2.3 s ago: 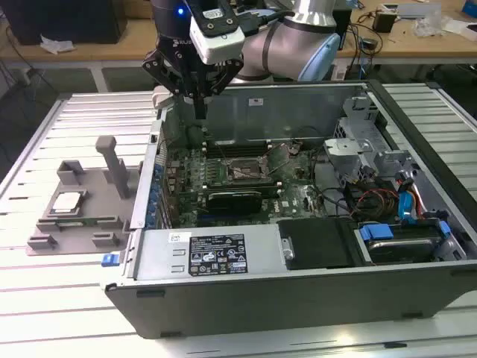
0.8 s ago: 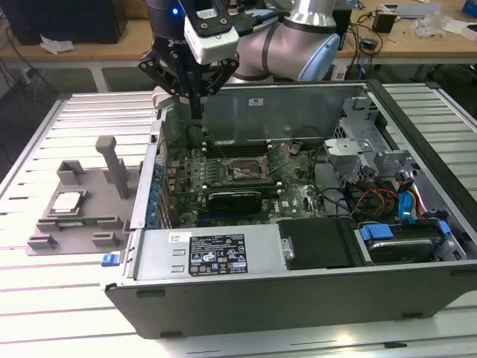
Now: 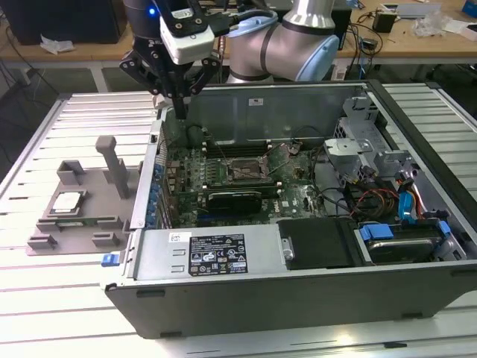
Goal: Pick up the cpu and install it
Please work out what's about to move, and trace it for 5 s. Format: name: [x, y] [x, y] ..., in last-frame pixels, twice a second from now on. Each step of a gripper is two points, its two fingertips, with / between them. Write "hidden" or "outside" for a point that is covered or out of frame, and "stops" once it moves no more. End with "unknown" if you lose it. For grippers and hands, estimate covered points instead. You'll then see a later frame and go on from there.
gripper: [184, 116]/[184, 116] [176, 115]/[176, 115] [170, 114]/[170, 114] [160, 112]/[160, 112] [154, 111]/[154, 111] [149, 111]/[149, 111] [147, 112]/[146, 112] [141, 113]/[141, 113] [131, 115]/[130, 115] [123, 118]/[123, 118] [117, 121]/[117, 121]

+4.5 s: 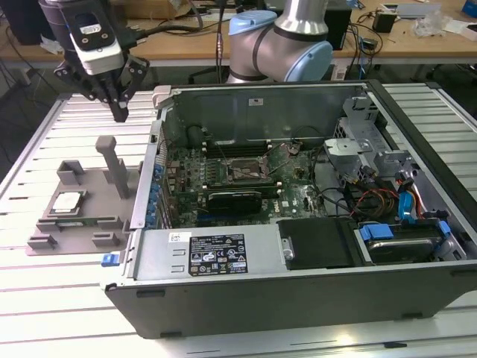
gripper: [123, 118]/[123, 118] [117, 121]/[117, 121] [108, 123]/[108, 123] [97, 126]/[96, 126] [88, 129]/[87, 129] [83, 134]/[83, 134] [80, 140]/[80, 140] [76, 143]/[76, 143] [70, 147]/[70, 147] [67, 149]/[66, 149] [66, 150]/[66, 150]

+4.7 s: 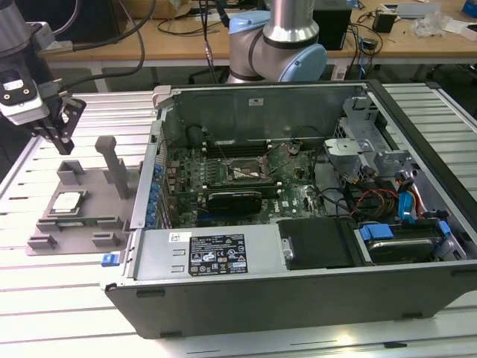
gripper: [67, 150]/[66, 150] [66, 150]/[66, 150] [66, 150]/[66, 150] [65, 150]/[65, 150] [63, 151]/[63, 151] [61, 155]/[61, 155] [59, 157]/[59, 157] [57, 161]/[57, 161] [56, 165]/[55, 165] [55, 170]/[55, 170] [56, 175]/[55, 175]

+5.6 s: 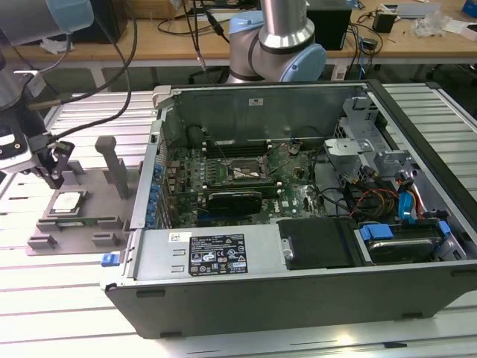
gripper: [56, 183]/[56, 183] [57, 187]/[57, 187] [57, 191]/[56, 191] [58, 196]/[58, 196] [59, 196]/[58, 196] [61, 196]/[61, 196] [64, 198]/[63, 198] [63, 199]/[63, 199] [63, 199]/[62, 199] [67, 199]/[58, 199] [73, 198]/[52, 198]

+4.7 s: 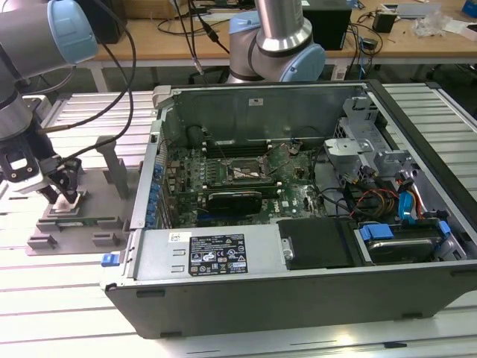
gripper: [69, 198]/[56, 199] [75, 197]/[49, 198] [77, 197]/[47, 198] [79, 200]/[49, 201] [80, 200]/[51, 201] [80, 201]/[50, 202] [80, 201]/[50, 202] [79, 200]/[50, 202] stops

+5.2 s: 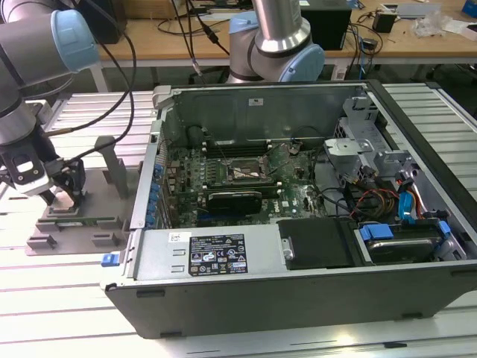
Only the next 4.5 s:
square silver CPU chip: [64, 201] [64, 200] [63, 200] [62, 199] [57, 193] [54, 188] [49, 182] [45, 174] [40, 166] [35, 157]
gripper: [76, 199]/[52, 200] [75, 199]/[52, 199] [75, 199]/[52, 199] [75, 198]/[51, 199] [71, 192]/[47, 192] [68, 187]/[44, 188] [64, 180]/[39, 181] [61, 174]/[35, 175] [56, 166]/[30, 167] [52, 158]/[25, 159]

